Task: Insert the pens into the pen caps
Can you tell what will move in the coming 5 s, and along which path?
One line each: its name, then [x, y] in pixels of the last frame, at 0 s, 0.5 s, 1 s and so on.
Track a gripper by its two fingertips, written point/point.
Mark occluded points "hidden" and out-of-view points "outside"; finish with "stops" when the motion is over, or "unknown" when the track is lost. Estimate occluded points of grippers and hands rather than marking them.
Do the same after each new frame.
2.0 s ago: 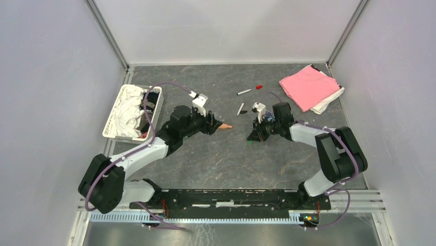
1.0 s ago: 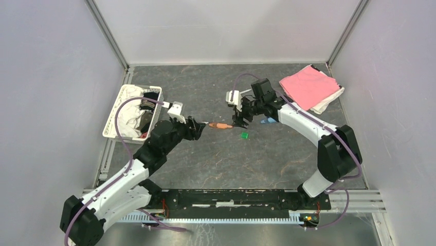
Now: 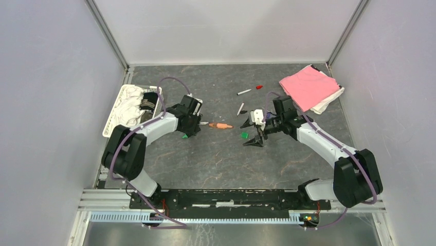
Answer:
black highlighter with green tip: [191, 133] [193, 134] [204, 137] [228, 144] [241, 145] [242, 141] [240, 131] [239, 128] [240, 126] [248, 122] [263, 118]
robot's left gripper: [186, 131]/[194, 133] [189, 134]/[195, 136] [203, 140]/[206, 142] [236, 148]/[238, 149] [242, 148]/[244, 150] [235, 127]/[239, 134] [224, 115]/[231, 129] [230, 116]/[233, 125] [237, 119]/[239, 124] [243, 121]/[243, 121] [235, 117]/[241, 124]
robot's right gripper: [243, 144]/[240, 128] [244, 144]/[241, 129] [247, 149]/[243, 133] [249, 150]/[243, 136] [243, 147]/[242, 146] [244, 145]/[243, 144] [238, 135]/[237, 134] [236, 130]/[236, 129] [236, 131]/[235, 129] [236, 132]/[236, 130] [244, 128]/[244, 126]

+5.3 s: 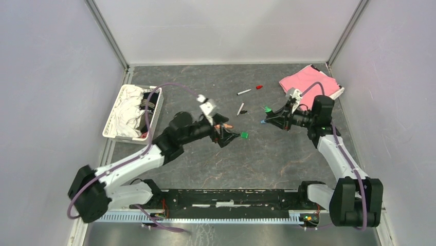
black highlighter with green tip: [272, 116] [280, 119] [281, 120] [282, 120] [283, 120] [281, 121] [271, 125] [258, 129] [248, 134] [246, 136] [245, 137]
green pen cap: [245, 135] [245, 135] [245, 135] hidden hidden hidden hidden [234, 118] hidden [240, 128] [241, 128]
robot's left gripper: [230, 120]/[239, 133] [240, 124]/[239, 141] [244, 130]/[241, 142] [246, 131]/[244, 140] [246, 134]/[245, 139] [243, 136]/[243, 139] [239, 128]/[241, 130] [233, 115]/[235, 114] [232, 118]/[235, 116] [235, 119]/[237, 118] [237, 121]/[240, 120]
robot's right gripper: [265, 119]/[266, 118] [274, 123]/[275, 122] [275, 123]/[276, 122] [276, 123]/[277, 121] [277, 123]/[277, 121] [277, 123]/[277, 121] [263, 130]/[264, 129] [253, 132]/[254, 131] [242, 140]/[243, 140] stops

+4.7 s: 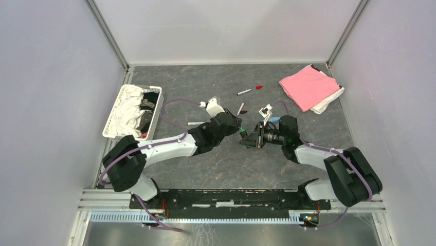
black highlighter with green tip: [245, 137] [245, 136] [247, 136] hidden [252, 128] [255, 126] [253, 124] [250, 122] stops
green pen cap: [240, 128] [242, 128] hidden hidden [247, 117] [251, 116] [248, 116] [244, 115] stops
robot's left gripper: [237, 121]/[240, 120] [238, 122]/[241, 120] [240, 122]/[243, 121] [242, 122]/[246, 121] [243, 125]/[252, 123] [232, 124]/[250, 126] [236, 111]/[245, 125] [242, 109]/[246, 121] [245, 110]/[248, 119] [248, 111]/[252, 119] [248, 111]/[251, 117]
robot's right gripper: [240, 142]/[240, 141] [240, 141]/[241, 140] [241, 139]/[242, 139] [243, 136]/[244, 135] [245, 130]/[245, 129] [248, 128]/[249, 127] [249, 136]/[249, 134] [244, 129]/[244, 127] stops

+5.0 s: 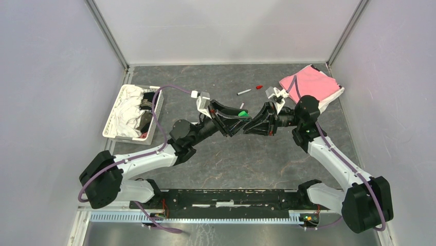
black highlighter with green tip: [249, 122] [250, 123] [249, 123] [248, 122] [248, 122] [250, 122] [253, 123] [252, 124] [256, 125] [255, 134] [254, 136]
green pen cap: [243, 114] [245, 114] [246, 113] [244, 112] [243, 113] [245, 115] [249, 115] [247, 114] [247, 118] [245, 127] [245, 129]
robot's left gripper: [248, 111]/[251, 117] [249, 113]/[250, 113] [251, 115]/[251, 115] [249, 114]/[249, 115] [250, 115]/[250, 116] [255, 122]/[255, 122] [256, 122]/[257, 122] [254, 120]/[255, 120] [255, 123]/[255, 124] [250, 130]/[250, 131] [237, 134]/[244, 137]
robot's right gripper: [244, 130]/[243, 128] [244, 130]/[243, 128] [244, 130]/[243, 128] [241, 130]/[240, 128] [241, 128]/[240, 126] [243, 133]/[242, 131] [246, 130]/[246, 128] [245, 127]/[245, 125] [249, 123]/[248, 120] [248, 133]/[248, 131] [248, 133]/[248, 131]

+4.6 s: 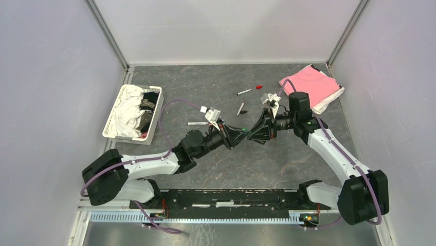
black highlighter with green tip: [254, 137] [254, 135] [255, 134] [255, 123] [255, 120] [255, 120] [256, 120] stops
green pen cap: [245, 130] [245, 129] [246, 127] [247, 112] [247, 109] [248, 108] [250, 109] [251, 110] stops
robot's left gripper: [248, 132]/[249, 133] [235, 133]/[242, 137] [228, 131]/[238, 140] [243, 133]/[250, 143] [256, 124]/[260, 130] [262, 126]/[262, 126] [263, 127]/[263, 127] [263, 128]/[263, 128] [253, 129]/[255, 136] [261, 130]/[264, 138] [265, 126]/[265, 126]
robot's right gripper: [248, 136]/[248, 133] [249, 134]/[249, 132] [248, 132]/[248, 130] [247, 118]/[247, 116] [247, 115]/[246, 113] [247, 114]/[247, 112] [247, 119]/[247, 115] stops

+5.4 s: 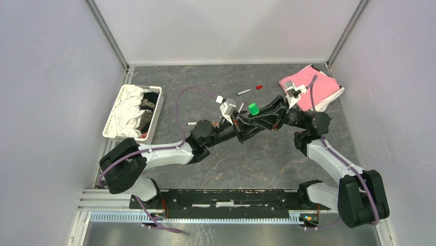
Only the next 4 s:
black highlighter with green tip: [259, 120] [260, 120] [259, 126] [259, 130] [258, 132] [259, 133] [260, 135] [262, 138] [263, 139]
green pen cap: [253, 109] [255, 109] [253, 117] [251, 123] [251, 126] [251, 128] [253, 130] [255, 133] [256, 135]
robot's left gripper: [266, 126]/[266, 126] [266, 126]/[266, 126] [249, 132]/[252, 142] [243, 114]/[250, 127] [248, 119]/[253, 127] [253, 124]/[253, 124] [252, 130]/[252, 130] [256, 132]/[256, 132] [258, 137]/[258, 137]
robot's right gripper: [248, 119]/[248, 116] [247, 118]/[247, 116] [246, 126]/[246, 123] [246, 132]/[246, 128] [245, 133]/[244, 130] [244, 133]/[244, 130] [245, 138]/[245, 135] [248, 140]/[248, 137] [250, 144]/[250, 141]

